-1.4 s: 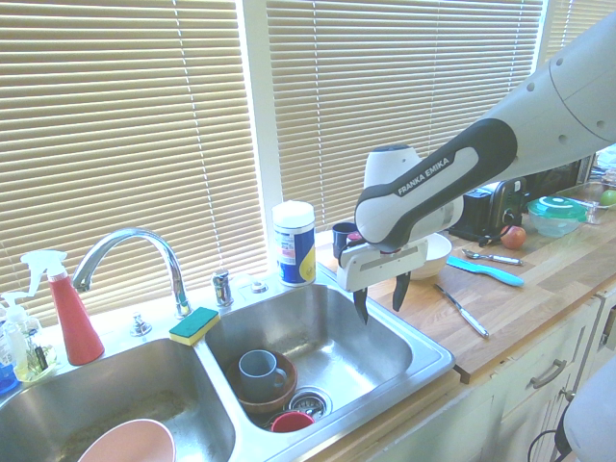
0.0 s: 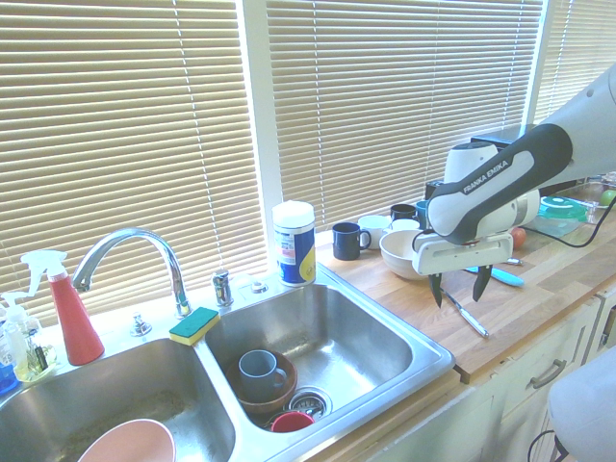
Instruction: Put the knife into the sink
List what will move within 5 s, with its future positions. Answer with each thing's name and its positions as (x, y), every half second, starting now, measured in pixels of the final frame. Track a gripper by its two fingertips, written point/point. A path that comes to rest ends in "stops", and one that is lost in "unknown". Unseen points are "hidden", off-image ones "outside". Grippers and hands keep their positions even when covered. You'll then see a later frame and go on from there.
silver table knife: (463, 311) (463, 311) (463, 311) (463, 311) (463, 311) (460, 311) (452, 306) (392, 308) (340, 327) (305, 353) (304, 374)
robot gripper: (440, 307)/(475, 301) (458, 314)/(495, 308) (464, 323)/(499, 317) (468, 327)/(498, 322) (469, 328)/(486, 325) (469, 328)/(478, 325) (461, 322)/(469, 320) (403, 325)/(411, 322) (349, 344)/(358, 340) (314, 369)/(321, 365) (313, 389)/(319, 385)

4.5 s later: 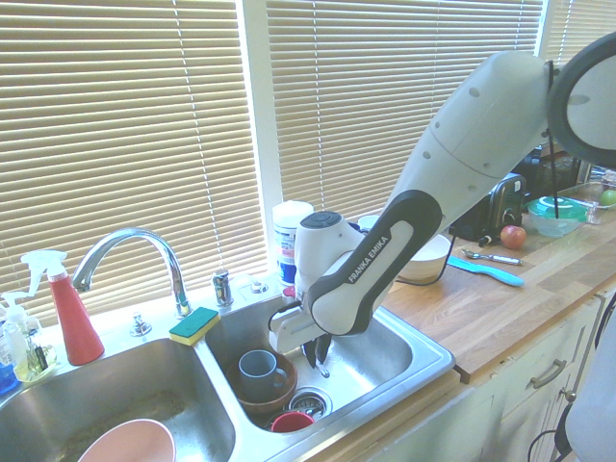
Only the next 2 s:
silver table knife: (305, 351) (304, 373) (305, 388) (310, 385) (313, 387)
robot gripper: (314, 368)/(321, 364) (313, 388)/(320, 384) (312, 400)/(319, 397) (314, 396)/(323, 391) (312, 389)/(328, 381)

